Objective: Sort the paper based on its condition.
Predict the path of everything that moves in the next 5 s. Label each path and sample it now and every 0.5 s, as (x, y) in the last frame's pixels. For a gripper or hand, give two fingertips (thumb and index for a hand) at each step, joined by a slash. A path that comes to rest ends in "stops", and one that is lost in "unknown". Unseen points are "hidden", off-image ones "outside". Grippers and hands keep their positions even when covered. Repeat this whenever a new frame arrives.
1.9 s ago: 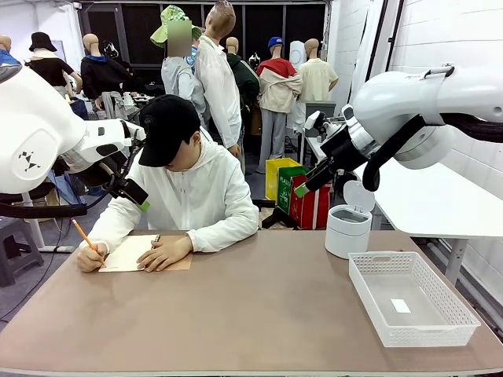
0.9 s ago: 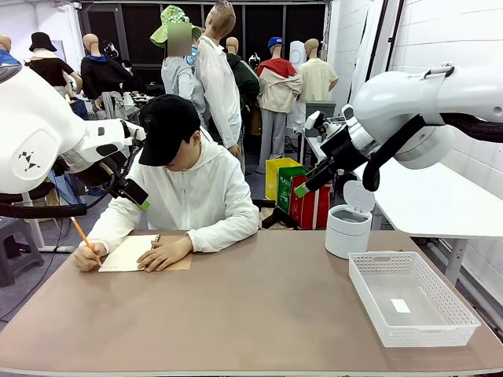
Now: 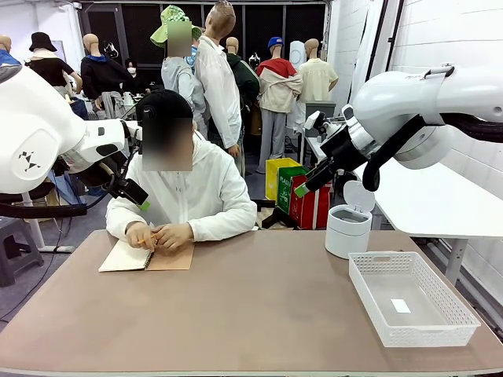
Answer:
white sheet of notebook paper: (129, 253) (129, 253) (130, 250) (131, 248) (133, 245) (144, 238) (155, 224) (162, 216) (180, 208) (167, 215) (160, 216)
orange pencil: (146, 240) (207, 254) stops
hand on the left: (150, 240)/(152, 250) (140, 260)/(134, 269) (144, 256)/(138, 264) (147, 252)/(142, 260) (152, 246)/(147, 255) (168, 232)/(165, 239) (183, 215)/(182, 222) (189, 206)/(189, 213) (194, 189)/(193, 194) (162, 200)/(160, 206) (156, 204)/(154, 209)
hand on the right: (153, 230)/(153, 239) (204, 251)/(211, 254) (188, 251)/(189, 258) (172, 252)/(167, 263) (160, 253)/(149, 266) (160, 252)/(150, 266) (160, 252)/(150, 266) (160, 252)/(150, 266) (160, 252)/(150, 266) (168, 227)/(161, 239) (173, 212)/(167, 223)

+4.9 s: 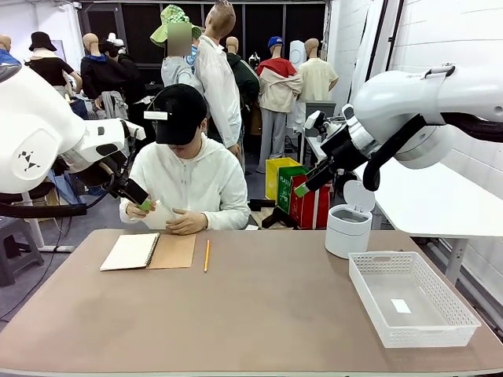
white sheet of notebook paper: (160, 216) (159, 215) (162, 211) (175, 206) (193, 208) (215, 219) (237, 229) (249, 236) (253, 237) stops
hand on the left: (155, 204)/(153, 210) (159, 201)/(157, 207) (157, 199)/(156, 206) (157, 203)/(158, 209) (154, 215)/(156, 219) (137, 236)/(138, 241) (128, 250)/(128, 256) (130, 253)/(130, 259) stops
hand on the right: (174, 210)/(167, 223) (172, 217)/(169, 224) (173, 220)/(173, 221) (185, 216)/(189, 214) (203, 215)/(209, 215) (225, 220)/(227, 225) (242, 226)/(242, 234) (249, 231)/(249, 242) stops
robot's right gripper: (308, 180)/(297, 193) (308, 180)/(297, 193) (308, 180)/(297, 193) (308, 180)/(297, 193) (308, 180)/(297, 193) (308, 180)/(297, 193) (308, 180)/(297, 193) (313, 187)/(299, 196) (322, 214)/(303, 210) (321, 218)/(302, 213) (322, 224)/(302, 214)

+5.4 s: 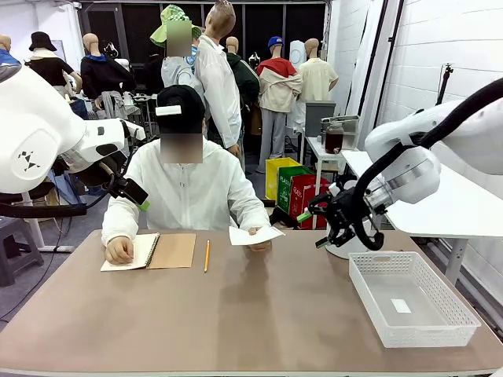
white sheet of notebook paper: (255, 236) (256, 236) (258, 237) (258, 237) (260, 238) (261, 238) (261, 238) (259, 237) (301, 241) (343, 244) (367, 257)
orange pencil: (207, 257) (207, 257) (207, 257) (207, 257) (207, 257) (207, 257) (207, 257) (207, 257) (187, 245) (168, 233) (145, 231)
hand on the left: (132, 255)/(130, 262) (132, 256)/(129, 259) (132, 258)/(128, 256) (130, 260)/(127, 254) (132, 259)/(130, 255) (134, 257)/(132, 257) (134, 257)/(133, 258) (134, 257)/(133, 258) (143, 246)/(139, 248) (151, 235)/(145, 239) (147, 236)/(142, 242)
hand on the right: (251, 232)/(250, 244) (251, 233)/(251, 245) (252, 233)/(253, 245) (252, 233)/(253, 245) (253, 233)/(254, 246) (254, 233)/(254, 246) (254, 232)/(255, 246) (252, 231)/(255, 247) (214, 228)/(215, 240) (176, 224)/(175, 234) (157, 230)/(152, 240)
robot's right gripper: (314, 247)/(298, 222) (293, 242)/(282, 213) (294, 241)/(282, 212) (289, 247)/(278, 218) (282, 240)/(275, 218) (278, 238)/(276, 230) (277, 235)/(277, 233) (280, 232)/(280, 231) (319, 213)/(319, 213) (360, 230)/(360, 230) (388, 256)/(388, 256)

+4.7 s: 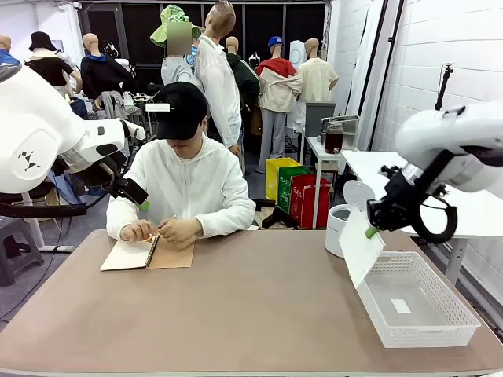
white sheet of notebook paper: (360, 246) (372, 265) (384, 280) (391, 287) (393, 291) (395, 295) (395, 299) stops
orange pencil: (160, 229) (135, 232) (121, 237) (121, 241) (122, 240) (123, 240) (121, 241) (120, 241) (120, 241) (118, 241) (116, 241)
hand on the left: (154, 230)/(148, 236) (142, 240)/(139, 246) (135, 249)/(134, 255) (136, 252)/(135, 259) (136, 252)/(135, 259) (136, 252)/(134, 259) (135, 252)/(133, 260) (133, 252)/(132, 260) stops
hand on the right: (161, 223)/(159, 231) (155, 235)/(148, 247) (150, 243)/(141, 257) stops
robot's right gripper: (373, 240)/(372, 240) (396, 264)/(395, 264) (402, 285)/(401, 285) (417, 287)/(417, 287) (412, 293)/(412, 293) (424, 291)/(409, 287) (434, 290)/(399, 283) (435, 283)/(397, 274) (435, 284)/(397, 276) (433, 281)/(395, 272) (404, 237)/(368, 232)

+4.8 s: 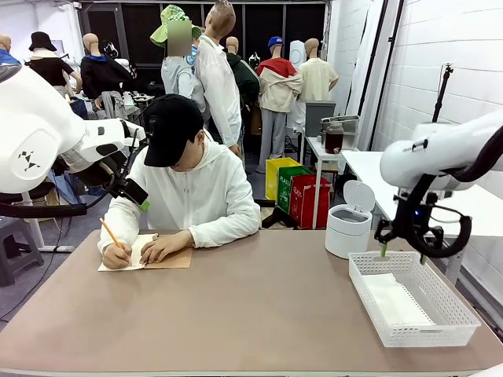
robot's right gripper: (419, 257)/(382, 250) (379, 215)/(347, 217) (350, 212)/(326, 220) (350, 210)/(326, 218) (330, 191)/(311, 206) (325, 187)/(310, 204) stops

